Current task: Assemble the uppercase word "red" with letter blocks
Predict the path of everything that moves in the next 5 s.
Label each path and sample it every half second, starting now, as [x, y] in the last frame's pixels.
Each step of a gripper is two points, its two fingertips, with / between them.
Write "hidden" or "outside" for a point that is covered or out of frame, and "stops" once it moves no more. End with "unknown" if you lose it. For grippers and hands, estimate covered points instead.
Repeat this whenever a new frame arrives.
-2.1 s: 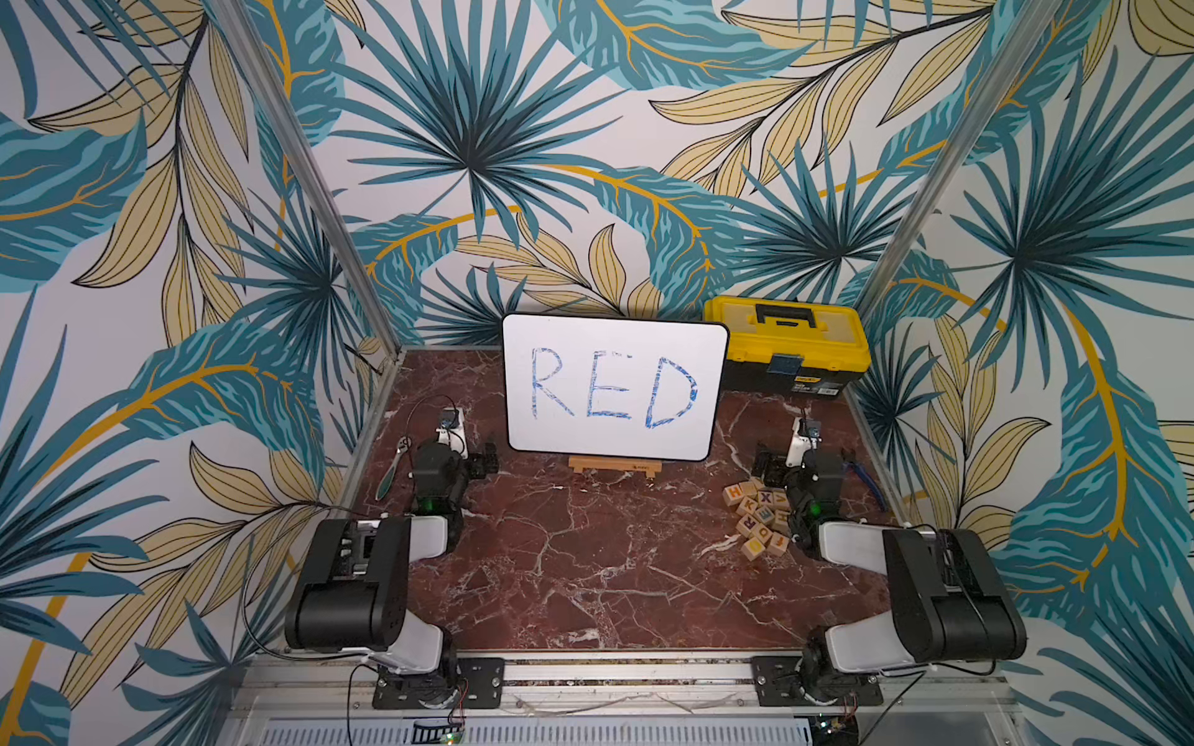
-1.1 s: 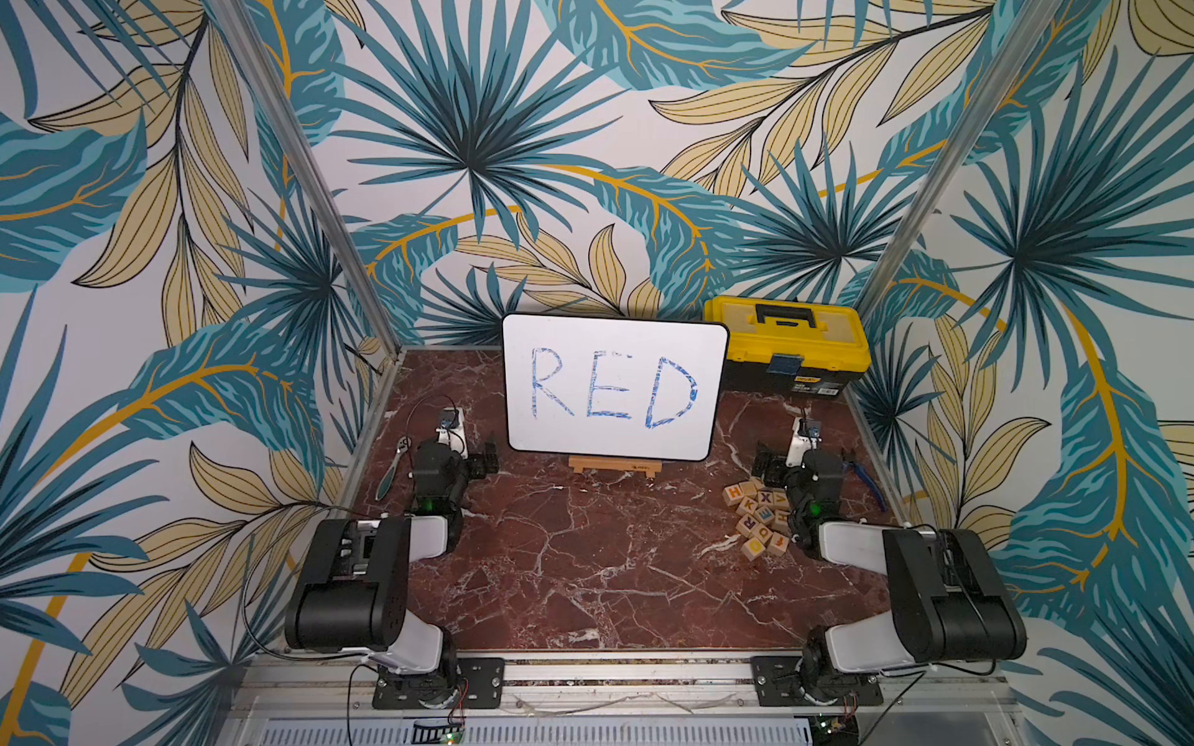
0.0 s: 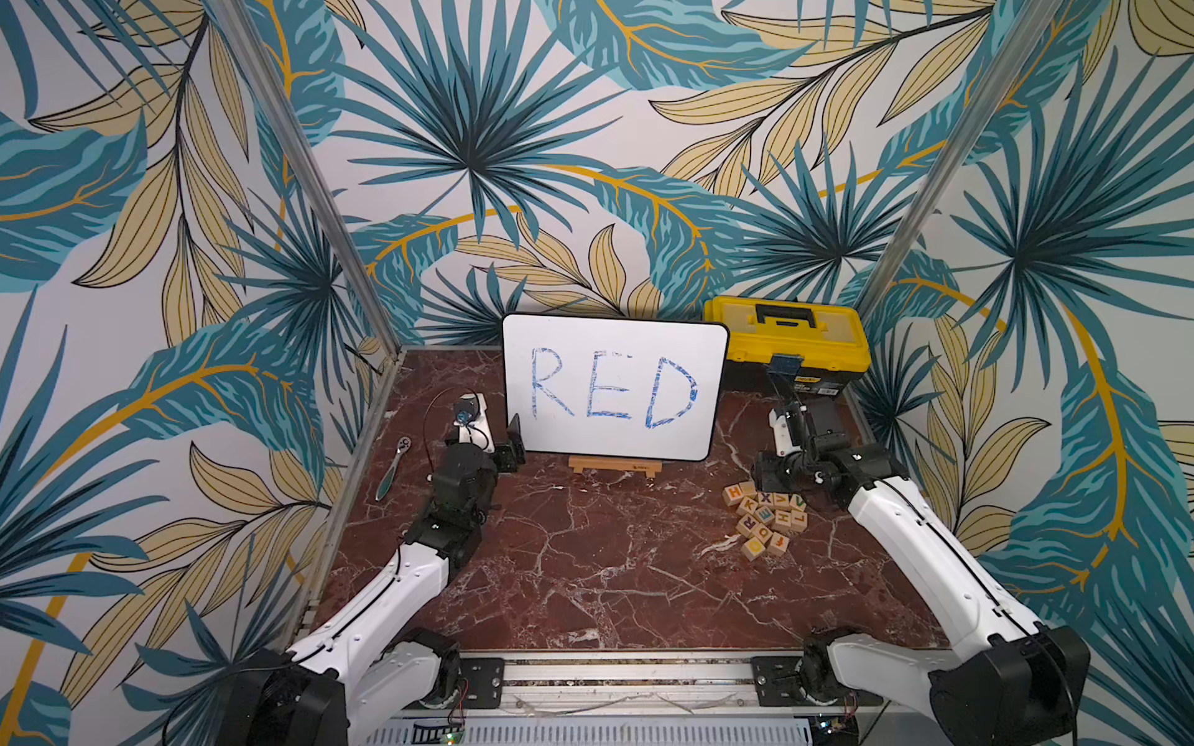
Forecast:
robot's left gripper: [477, 419]/[518, 417] [520, 418]/[558, 421] [519, 418]/[557, 421] [516, 418]/[556, 421] [514, 417]/[553, 420] [510, 415]/[550, 418] stops
robot's right gripper: [752, 473]/[780, 473] [745, 517]/[769, 520] [737, 517]/[759, 518] [737, 522]/[758, 523] stops

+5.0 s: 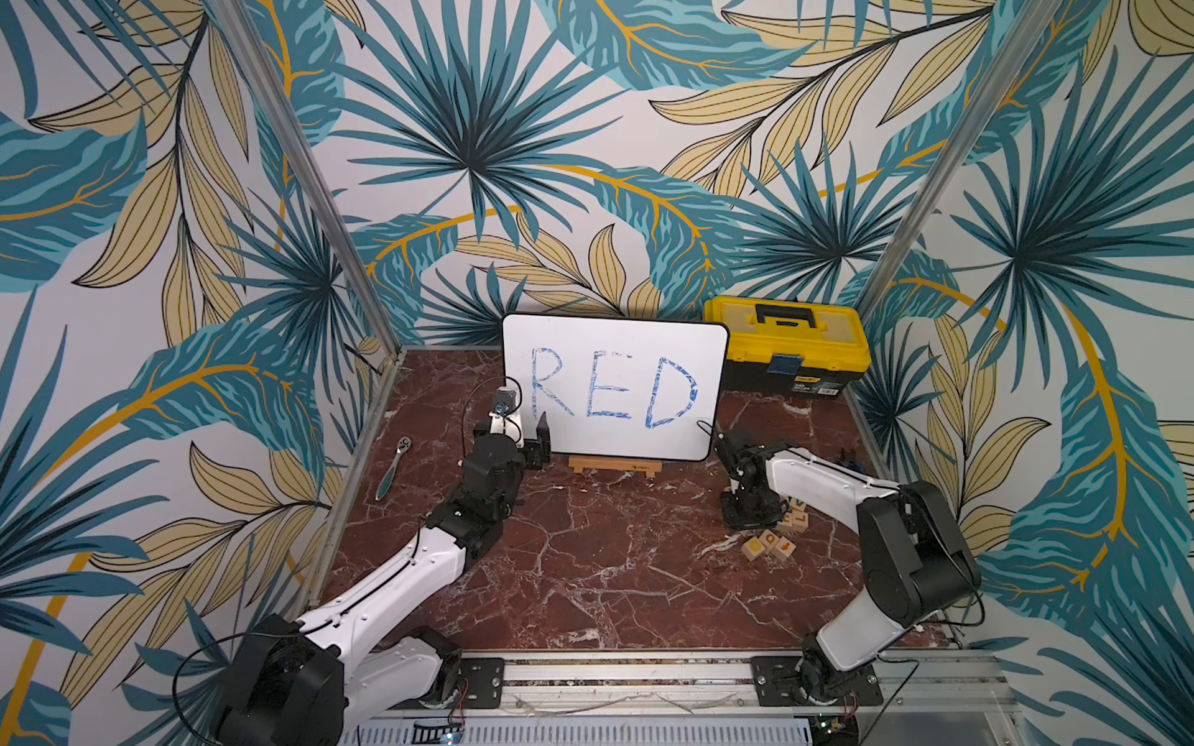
robot's left gripper: [503, 412]/[544, 415] [503, 412]/[544, 415] [495, 416]/[537, 418] [455, 439]/[496, 431] [436, 450]/[476, 437] [438, 453]/[478, 441] [438, 453]/[478, 441] [423, 470]/[461, 453] stops
robot's right gripper: [735, 528]/[754, 526] [730, 527]/[749, 526] [683, 531]/[702, 528] [599, 537]/[616, 532] [572, 532]/[591, 527] [571, 537]/[596, 530] [589, 530]/[606, 513] [585, 534]/[598, 514] [575, 533]/[589, 515] stops

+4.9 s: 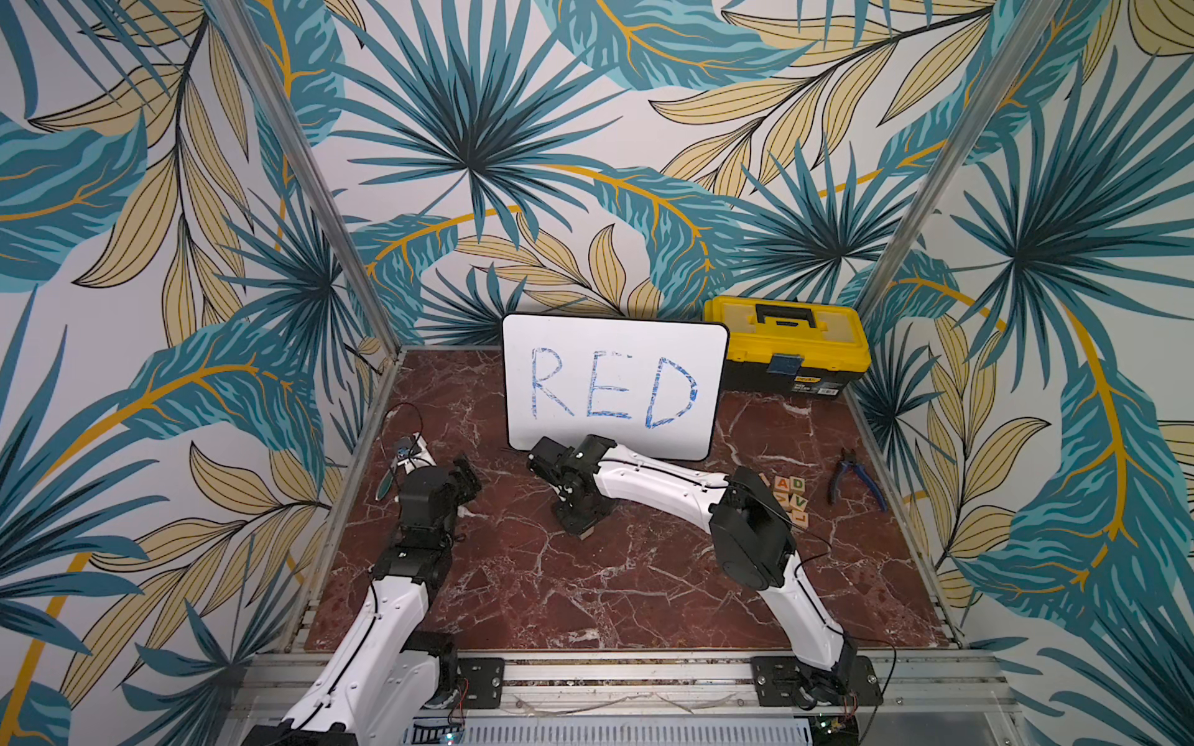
robot's left gripper: [425, 471]/[461, 454] [425, 471]/[462, 454] [427, 470]/[464, 454] [427, 469]/[463, 453] [432, 468]/[467, 454] [476, 485]/[512, 479] [473, 491]/[508, 482] [509, 506]/[539, 504] [503, 523]/[532, 518] stops
robot's right gripper: [575, 528]/[587, 520] [561, 529]/[575, 527] [556, 521]/[572, 523] [564, 518]/[577, 525] [553, 511]/[579, 522] [601, 473]/[629, 469] [576, 522]/[589, 500] [562, 525]/[571, 502] [560, 524]/[570, 503] [561, 532]/[572, 512] [562, 532]/[573, 516]

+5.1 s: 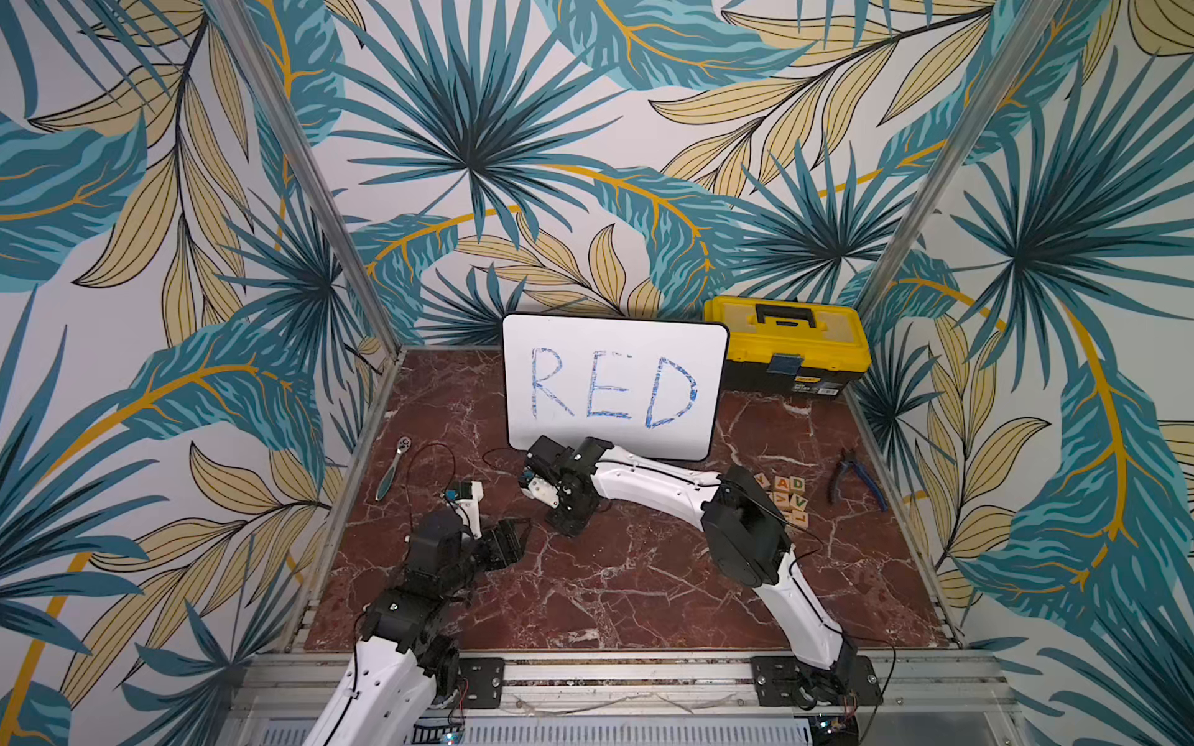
robot's left gripper: [501, 529]/[530, 522] [501, 529]/[530, 522] [501, 529]/[530, 523] [501, 529]/[530, 523] [502, 529]/[531, 523] [503, 529]/[532, 524] [502, 529]/[531, 523] [501, 529]/[530, 524] [516, 521]/[545, 521] [526, 507]/[554, 510] [527, 506]/[555, 510]
robot's right gripper: [562, 533]/[572, 518] [564, 528]/[573, 517] [558, 520]/[571, 515] [560, 523]/[574, 522] [557, 525]/[571, 525] [553, 524]/[574, 525] [551, 507]/[575, 508] [612, 477]/[637, 478] [733, 469]/[758, 472] [758, 477]/[780, 482] [754, 515]/[775, 521]

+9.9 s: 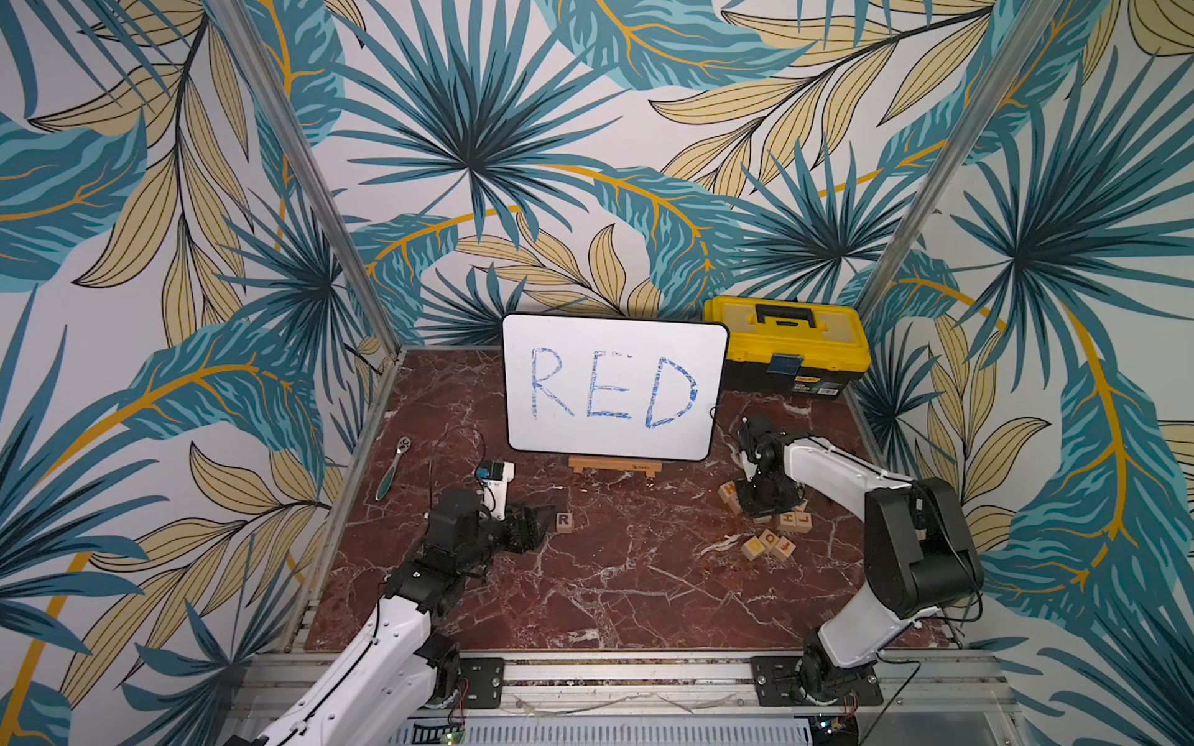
robot's right gripper: [753, 514]/[767, 512] [738, 503]/[752, 500] [657, 512]/[671, 510] [598, 512]/[612, 515] [606, 525]/[619, 532] [600, 514]/[610, 524] [600, 516]/[609, 527] [591, 511]/[605, 529] [595, 502]/[614, 517] [600, 505]/[622, 496] [592, 509]/[611, 496]

